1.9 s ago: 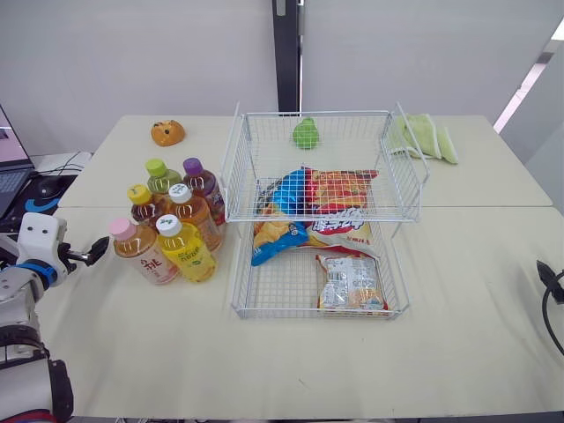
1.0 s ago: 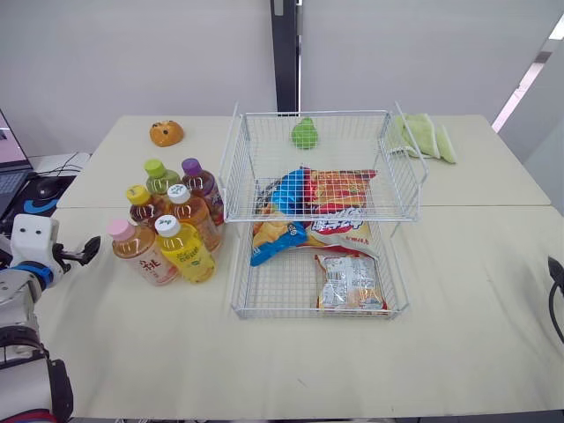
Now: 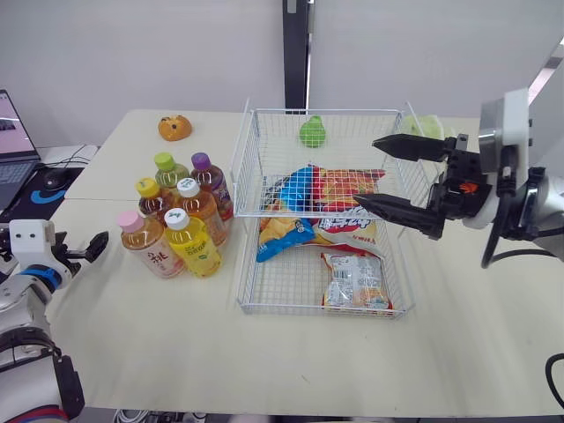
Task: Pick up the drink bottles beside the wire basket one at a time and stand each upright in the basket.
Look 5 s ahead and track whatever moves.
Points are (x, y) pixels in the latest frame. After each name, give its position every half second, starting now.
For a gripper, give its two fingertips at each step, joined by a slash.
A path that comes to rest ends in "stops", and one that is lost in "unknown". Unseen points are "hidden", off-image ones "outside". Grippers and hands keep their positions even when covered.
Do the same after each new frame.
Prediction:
peach tea bottle with pink cap: (152, 245) (148, 247) (145, 249) (153, 245) (152, 246) (150, 246) (145, 219) (136, 149) (127, 79) (221, 51) (342, 65)
left gripper: (67, 232)/(108, 232) (48, 235)/(91, 241) (30, 238)/(73, 250) (52, 228)/(101, 241) (111, 210)/(152, 226) (127, 211)/(153, 222) (127, 181)/(143, 188) (101, 106)/(115, 110) (76, 30)/(86, 31) (196, 0)/(207, 0) (358, 2)/(369, 9)
right gripper: (372, 144)/(352, 197) (356, 150)/(345, 204) (341, 157)/(337, 211) (323, 160)/(326, 214) (324, 159)/(326, 212) (328, 157)/(329, 211) (332, 151)/(331, 205) (336, 138)/(332, 193) (340, 126)/(333, 182) (381, 111)/(359, 164) (419, 113)/(385, 161)

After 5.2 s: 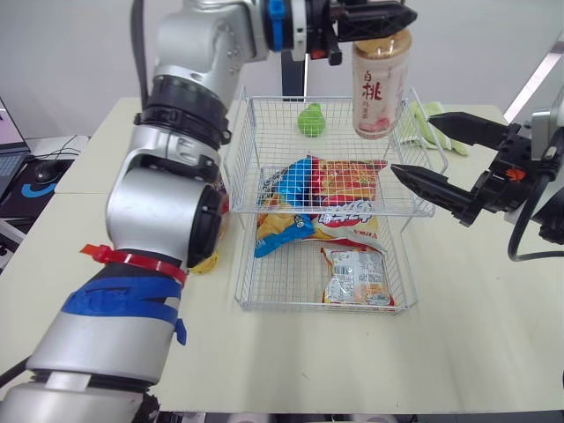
peach tea bottle with pink cap: (380, 75) (372, 89) (364, 104) (358, 102) (357, 102) (368, 107) (364, 108) (362, 108) (363, 107) (363, 106) (368, 106)
iced tea bottle with yellow cap: (159, 203) (158, 203) (156, 203) (152, 203) (152, 204) (165, 200) (162, 202) (159, 203) (157, 204) (133, 181) (78, 122)
left gripper: (408, 4)/(418, 15) (402, 6)/(423, 29) (397, 8)/(429, 42) (258, 12)/(295, 16) (64, 98)/(111, 115) (43, 248)/(93, 251) (88, 207)/(132, 214) (122, 178)/(162, 187) (136, 172)/(167, 180) (115, 139)/(132, 146) (50, 53)/(67, 62)
right gripper: (427, 119)/(390, 166) (427, 119)/(390, 165) (426, 120)/(389, 164) (384, 117)/(356, 168) (326, 127)/(315, 181) (305, 132)/(303, 191) (315, 151)/(309, 210) (324, 161)/(314, 220) (329, 158)/(315, 215) (330, 155)/(317, 212) (331, 151)/(319, 206)

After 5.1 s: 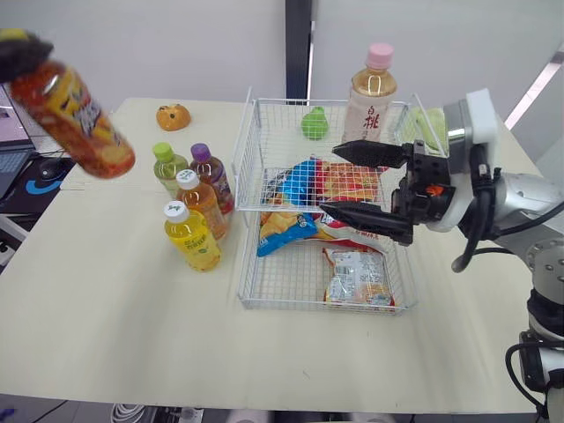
peach tea bottle with pink cap: (369, 106) (366, 104) (363, 102) (363, 102) (357, 103) (352, 104) (360, 108) (368, 111) (365, 110) (362, 109) (357, 107)
iced tea bottle with yellow cap: (67, 110) (204, 56) (300, 68) (316, 100) (312, 100) (308, 100) (318, 102) (327, 104) (324, 104) (321, 103) (315, 102)
green tea bottle with green cap: (175, 173) (170, 173) (167, 173) (168, 173) (165, 173) (163, 174) (173, 172) (183, 171) (179, 172) (175, 173) (159, 177)
left gripper: (37, 35)/(54, 46) (187, 0)/(202, 0) (305, 8)/(319, 12) (305, 41)/(323, 61) (191, 58)/(222, 74) (77, 74)/(120, 86) (59, 138)/(104, 146) (71, 195)/(115, 200) (110, 174)/(145, 178) (148, 152)/(174, 157) (148, 143)/(168, 148)
right gripper: (331, 151)/(319, 205) (359, 148)/(334, 199) (384, 158)/(350, 208) (386, 156)/(350, 204) (367, 153)/(338, 205) (348, 150)/(327, 206) (331, 147)/(317, 205) (322, 144)/(312, 204) (335, 144)/(320, 202) (348, 143)/(327, 201) (353, 143)/(330, 201)

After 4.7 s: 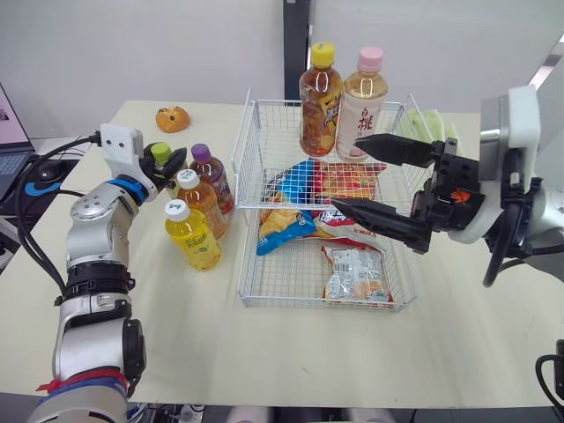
iced tea bottle with yellow cap: (320, 103) (311, 101) (321, 99) (316, 98) (316, 98) (315, 99) (309, 99) (309, 100) (318, 103) stops
green tea bottle with green cap: (174, 174) (150, 179) (122, 71) (232, 42) (255, 71) (272, 94) (266, 96) (266, 97) (276, 100) stops
left gripper: (164, 144)/(186, 148) (137, 143)/(157, 147) (104, 0)/(121, 3) (225, 0)/(240, 0) (259, 21)/(273, 28) (266, 37)/(282, 51) (160, 34)/(191, 50) (75, 135)/(119, 145) (46, 235)/(97, 241) (79, 243)/(123, 249) (133, 219)/(163, 225)
right gripper: (353, 143)/(330, 200) (353, 144)/(330, 202) (351, 136)/(328, 190) (356, 136)/(329, 190) (364, 140)/(334, 195) (368, 146)/(338, 201) (356, 159)/(335, 217) (325, 170)/(314, 229) (302, 169)/(300, 229) (302, 163)/(300, 222) (310, 156)/(303, 214)

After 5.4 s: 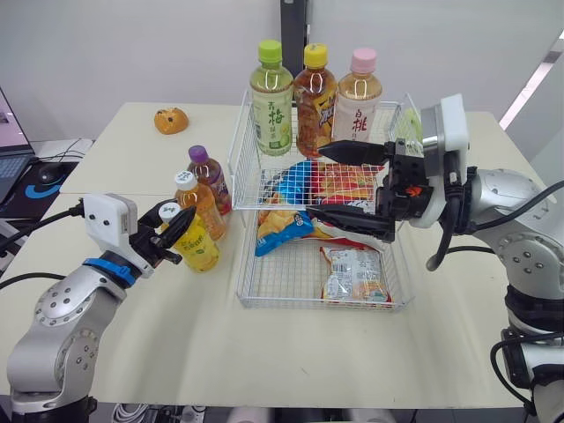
yellow drink bottle with white cap: (189, 238) (195, 193) (204, 117) (254, 85) (340, 116) (364, 135) (359, 134) (362, 137) (366, 139) (362, 138) (360, 137)
left gripper: (177, 199)/(196, 206) (184, 145)/(201, 150) (194, 54)/(210, 56) (261, 14)/(272, 21) (373, 49)/(376, 70) (387, 68)/(395, 91) (325, 11)/(354, 37) (205, 119)/(244, 132) (105, 230)/(150, 231) (142, 190)/(187, 199) (176, 171)/(211, 182)
right gripper: (317, 151)/(305, 208) (325, 151)/(311, 207) (338, 152)/(321, 205) (361, 155)/(338, 205) (388, 160)/(357, 207) (394, 164)/(360, 208) (380, 162)/(350, 209) (345, 165)/(325, 217) (312, 167)/(301, 222) (314, 160)/(301, 214) (327, 156)/(311, 209)

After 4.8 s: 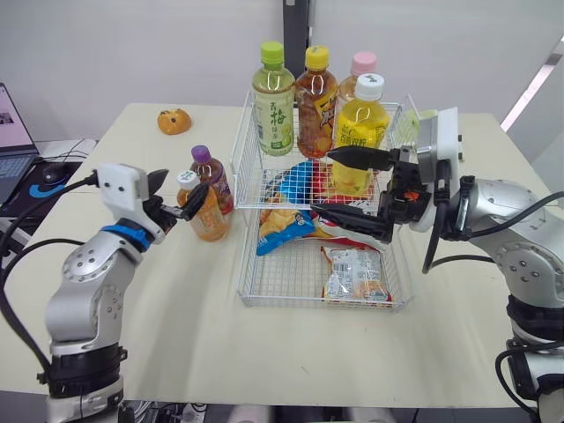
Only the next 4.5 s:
peach tea bottle with pink cap: (356, 111) (356, 111) (356, 111) (358, 109) (355, 108) (354, 106) (350, 106) (345, 106) (350, 109) (359, 113)
iced tea bottle with yellow cap: (316, 105) (316, 105) (316, 105) (316, 103) (313, 102) (312, 100) (308, 100) (303, 101) (308, 103) (319, 106)
green tea bottle with green cap: (274, 101) (274, 101) (274, 101) (273, 100) (271, 99) (268, 97) (264, 97) (259, 98) (265, 100) (277, 103)
yellow drink bottle with white cap: (360, 137) (360, 137) (360, 137) (362, 137) (359, 136) (358, 134) (353, 134) (347, 135) (350, 136) (360, 139)
orange drink bottle with white cap: (202, 207) (202, 207) (201, 207) (161, 141) (221, 81) (284, 122) (296, 135) (295, 135) (302, 136) (312, 137)
left gripper: (168, 170)/(210, 182) (187, 172)/(213, 183) (185, 174)/(203, 179) (137, 83)/(157, 95) (203, 14)/(220, 16) (286, 56)/(299, 76) (266, 59)/(284, 87) (219, 45)/(246, 76) (175, 90)/(210, 115) (134, 174)/(177, 185)
right gripper: (326, 154)/(310, 206) (330, 160)/(312, 213) (331, 159)/(312, 212) (332, 152)/(316, 205) (342, 149)/(321, 200) (358, 150)/(331, 200) (352, 150)/(325, 202) (340, 149)/(316, 204) (326, 146)/(306, 203) (311, 142)/(296, 201)

